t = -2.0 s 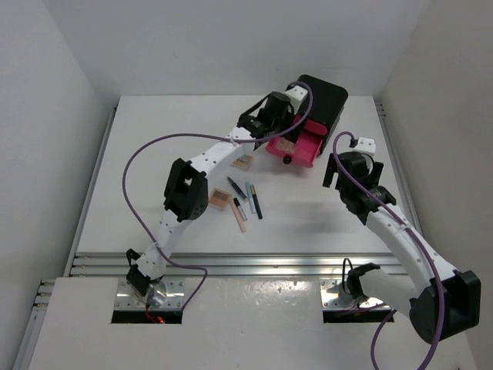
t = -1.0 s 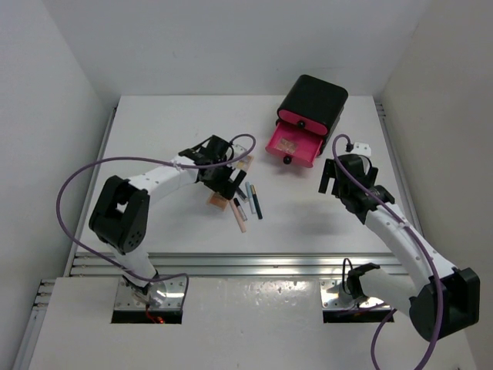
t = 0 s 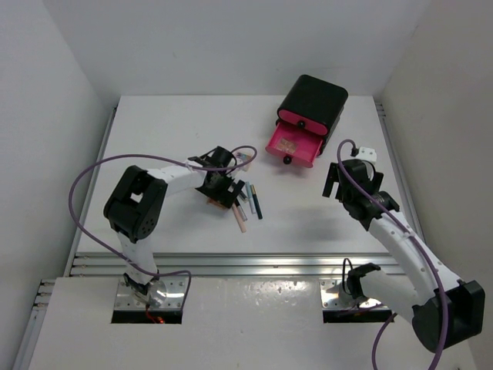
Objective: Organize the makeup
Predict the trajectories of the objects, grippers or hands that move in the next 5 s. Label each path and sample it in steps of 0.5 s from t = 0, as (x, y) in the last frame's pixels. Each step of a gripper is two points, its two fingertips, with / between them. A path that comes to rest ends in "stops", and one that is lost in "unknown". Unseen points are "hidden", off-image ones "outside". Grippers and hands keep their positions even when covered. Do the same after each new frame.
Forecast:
square peach makeup palette: (219, 199) (213, 196) (216, 147) hidden hidden hidden (291, 146) hidden (291, 146) stops
robot's left gripper: (210, 195)/(230, 207) (207, 193)/(222, 201) (211, 151)/(227, 157) (274, 130)/(289, 138) (286, 135)/(301, 143) (284, 140)/(303, 150) (280, 131)/(300, 144) (203, 105)/(229, 116) (148, 174)/(175, 174) (152, 170)/(179, 171) (152, 169)/(179, 170)
robot's right gripper: (332, 187)/(361, 193) (333, 188)/(363, 194) (334, 187)/(363, 195) (335, 187)/(364, 196) (339, 193)/(369, 200) (340, 193)/(369, 200) (336, 187)/(367, 192) (285, 155)/(314, 154) (225, 158)/(250, 160) (230, 159)/(253, 162) (238, 159)/(257, 165)

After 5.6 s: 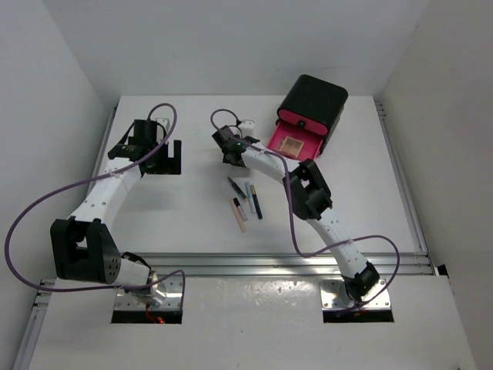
robot's right gripper: (235, 159)/(252, 161) (220, 152)/(238, 150) (251, 120)/(271, 123) (296, 134)/(313, 141) (297, 146)/(314, 155) (296, 146)/(314, 154) (291, 141)/(310, 147) (285, 148)/(295, 151) (285, 165)/(298, 170) (284, 164)/(290, 166) (288, 155)/(294, 158)

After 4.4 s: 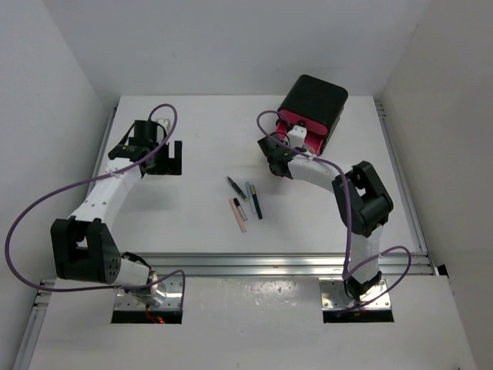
multicolored eyeshadow palette: (305, 149) (308, 144) (311, 140) hidden hidden hidden hidden hidden hidden hidden hidden
pink middle drawer: (297, 143) (299, 139) (303, 134) (304, 130) stops
robot's right gripper: (284, 164)/(291, 166) (287, 158)/(293, 160) (294, 147)/(299, 149) (298, 139)/(302, 140) (294, 138)/(306, 141) (292, 143)/(307, 150) (292, 143)/(305, 150) (293, 138)/(305, 144) (297, 140)/(304, 143) (297, 142)/(302, 145) (288, 159)/(294, 162)

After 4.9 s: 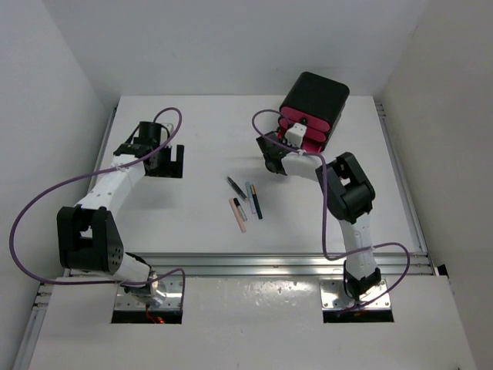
dark patterned eyeliner pen: (236, 188) (236, 188) (236, 188) (236, 188) (236, 188) (236, 188) (236, 185) hidden (293, 147) hidden hidden
dark pencil with gold cap: (257, 201) (257, 201) (257, 201) (257, 201) (257, 201) (257, 201) (269, 200) (289, 199) (311, 199) (332, 200) (343, 201)
light blue makeup pen: (250, 197) (250, 197) (250, 197) (250, 197) (250, 197) (250, 197) (259, 196) (273, 196) (288, 196) (303, 198) (318, 200)
robot's right gripper: (289, 156)/(295, 159) (280, 165)/(292, 170) (269, 174)/(277, 172) (248, 207)/(253, 203) (236, 194)/(243, 188) (231, 187)/(238, 181) (234, 184)/(236, 182) (247, 151)/(249, 149) (292, 151)/(311, 138) (333, 182)/(359, 183) (333, 202)/(346, 204)

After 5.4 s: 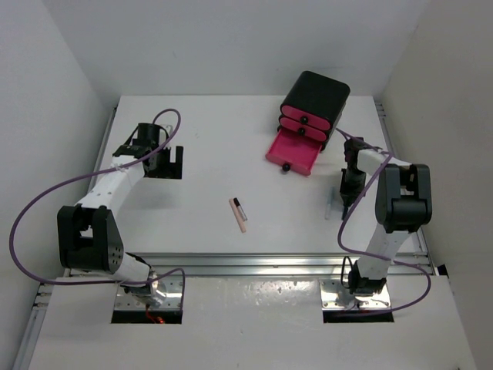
dark pencil with gold cap: (345, 202) (347, 203) (339, 184) (312, 150) (295, 149) (292, 154) stops
light blue makeup pen: (330, 203) (340, 206) (342, 207) (343, 207) (342, 207) (341, 207) (341, 207) (336, 199) (317, 177) (297, 154) (294, 155)
robot's left gripper: (154, 175)/(179, 176) (154, 175)/(179, 176) (154, 175)/(179, 177) (154, 175)/(179, 177) (152, 175)/(178, 176) (153, 175)/(178, 176) (154, 175)/(179, 176) (154, 175)/(179, 176) (169, 175)/(192, 184) (209, 184)/(210, 194) (234, 205)/(224, 214)
robot's right gripper: (348, 205)/(349, 205) (347, 205)/(349, 206) (348, 187)/(349, 187) (302, 141)/(303, 140) (293, 153)/(305, 142) (325, 160)/(345, 157) (334, 211)/(347, 213) (343, 208)/(344, 208) (305, 141)/(306, 140) (296, 158)/(308, 146) (303, 161)/(320, 150)

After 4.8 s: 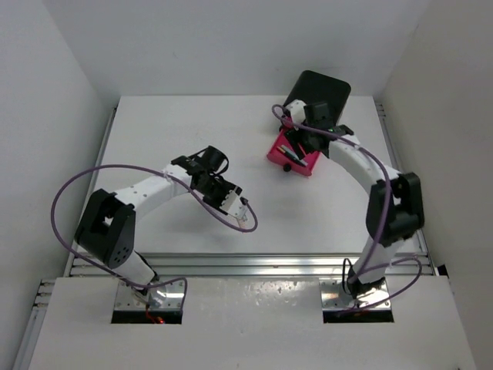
peach makeup stick: (237, 215) (237, 215) hidden hidden hidden hidden (296, 148) (297, 148) stops
robot's left gripper: (232, 196)/(226, 205) (239, 211)/(229, 218) (240, 217)/(232, 222) (240, 218)/(233, 223) (234, 220)/(232, 221) (243, 200)/(241, 202) (294, 147)/(293, 150) (304, 130)/(299, 150) (286, 105)/(291, 130) (156, 147)/(182, 153) (153, 181)/(178, 182)
robot's right gripper: (299, 151)/(315, 139) (308, 184)/(326, 174) (312, 185)/(330, 176) (313, 188)/(331, 179) (315, 188)/(333, 179) (319, 183)/(339, 177) (337, 181)/(359, 184) (340, 183)/(361, 186) (325, 179)/(347, 179) (238, 205)/(253, 192) (240, 204)/(242, 203)

